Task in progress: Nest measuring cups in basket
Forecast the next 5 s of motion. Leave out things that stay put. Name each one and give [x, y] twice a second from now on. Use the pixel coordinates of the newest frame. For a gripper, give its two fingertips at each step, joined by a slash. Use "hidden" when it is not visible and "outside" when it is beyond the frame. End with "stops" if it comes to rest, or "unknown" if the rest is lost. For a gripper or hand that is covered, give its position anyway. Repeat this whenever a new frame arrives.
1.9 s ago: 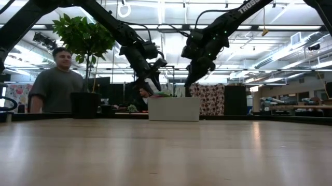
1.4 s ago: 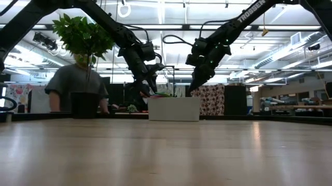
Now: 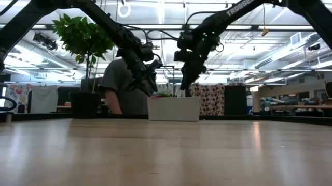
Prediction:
robot's right gripper: [182, 91]/[181, 91] [184, 90]/[184, 90] [185, 101]/[185, 101] [183, 104]/[183, 104] [181, 105]/[181, 104] [180, 109]/[180, 109] [183, 108]/[183, 108] [183, 101]/[183, 101] [189, 105]/[187, 105] [188, 112]/[186, 111] [187, 115]/[185, 114]

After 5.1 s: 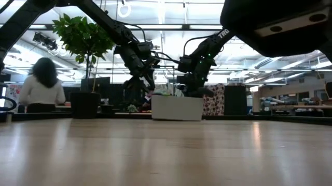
white plastic basket: [177, 108] [177, 106] [176, 106] [175, 109] [175, 109] [178, 107] [177, 100] [177, 107] stops
green measuring cup: [167, 96] [170, 93] [170, 93] [167, 97] [168, 97] [171, 95] [174, 87] [174, 94] [177, 98] stops
robot's left gripper: [150, 93]/[155, 89] [150, 93]/[155, 88] [150, 93]/[155, 88] [146, 79]/[151, 76] [145, 75]/[150, 71] stops
robot's right gripper: [187, 116]/[185, 115] [189, 117]/[187, 116] [189, 116]/[188, 116] [185, 111]/[185, 111] [182, 109]/[181, 109] [190, 113]/[186, 112] [192, 120]/[189, 119] [190, 114]/[190, 114] [189, 108]/[189, 108] [185, 100]/[185, 100] [186, 100]/[186, 100]

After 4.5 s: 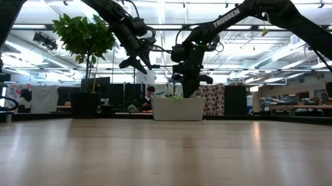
white plastic basket: [178, 109] [178, 109] [178, 109] [179, 109] [182, 109] [188, 102] [190, 108] stops
green measuring cup: [177, 98] [177, 98] [177, 98] [178, 98] [181, 98] [190, 88] hidden hidden hidden hidden hidden
robot's left gripper: [147, 74]/[152, 70] [147, 74]/[152, 70] [146, 71]/[150, 67] [143, 68]/[147, 65] [143, 68]/[147, 65] [144, 67]/[148, 63] stops
robot's right gripper: [185, 100]/[185, 100] [186, 100]/[186, 100] [189, 100]/[187, 100] [189, 100]/[188, 100] [194, 106]/[193, 107] [201, 116]/[200, 116] [199, 115]/[198, 116] [202, 117]/[201, 117] [199, 107]/[199, 107] [207, 101]/[207, 101] [205, 93]/[205, 93]

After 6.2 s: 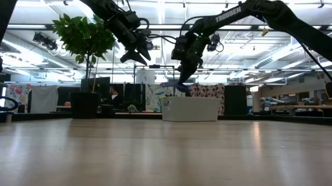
blue measuring cup: [177, 87] [175, 91] [172, 95] [174, 98] [175, 98] [175, 98] [175, 98] [174, 98] [176, 98] [177, 98] [179, 98]
robot's left gripper: [148, 65]/[151, 61] [148, 64]/[152, 61] [149, 63]/[153, 60] [149, 63]/[153, 59] [146, 66]/[150, 63] [152, 84]/[156, 81] [163, 89]/[166, 87] [163, 97]/[167, 97] [164, 100]/[168, 98] [165, 99]/[168, 98] [165, 97]/[169, 95]
robot's right gripper: [180, 84]/[180, 84] [179, 89]/[179, 89] [180, 94]/[180, 94] [181, 96]/[180, 96] [177, 91]/[177, 91] [188, 86]/[188, 87] [196, 87]/[196, 88] [198, 87]/[199, 88] [198, 87]/[198, 88] [201, 90]/[201, 90] [200, 96]/[201, 96]

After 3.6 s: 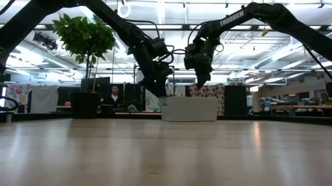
white plastic basket: [189, 109] [191, 109] [192, 109] [193, 108] [197, 108] [198, 108] [195, 108] stops
robot's left gripper: [162, 99]/[166, 98] [165, 99]/[169, 98] [164, 98]/[168, 97] [165, 97]/[169, 95] [169, 99]/[172, 98] [173, 90]/[176, 89] [174, 101]/[177, 100] [175, 102]/[178, 100] [179, 99]/[182, 97] [178, 100]/[182, 98] [171, 88]/[174, 86]
robot's right gripper: [198, 87]/[199, 88] [197, 86]/[197, 87] [202, 92]/[203, 92] [201, 97]/[201, 98] [191, 98]/[191, 98] [198, 91]/[198, 92] [205, 99]/[205, 100] [197, 106]/[197, 106] [191, 103]/[191, 103] [197, 104]/[198, 105] [200, 92]/[200, 92]

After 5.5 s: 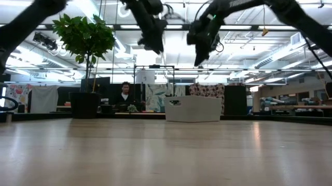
robot's left gripper: [161, 57]/[165, 55] [140, 14]/[143, 11] outside outside outside outside outside outside outside outside outside
robot's right gripper: [194, 68]/[194, 68] [207, 15]/[207, 15] outside [229, 55]/[229, 55] [210, 108]/[210, 108] [178, 109]/[178, 109] [174, 101]/[174, 101] [176, 24]/[176, 24] outside outside outside

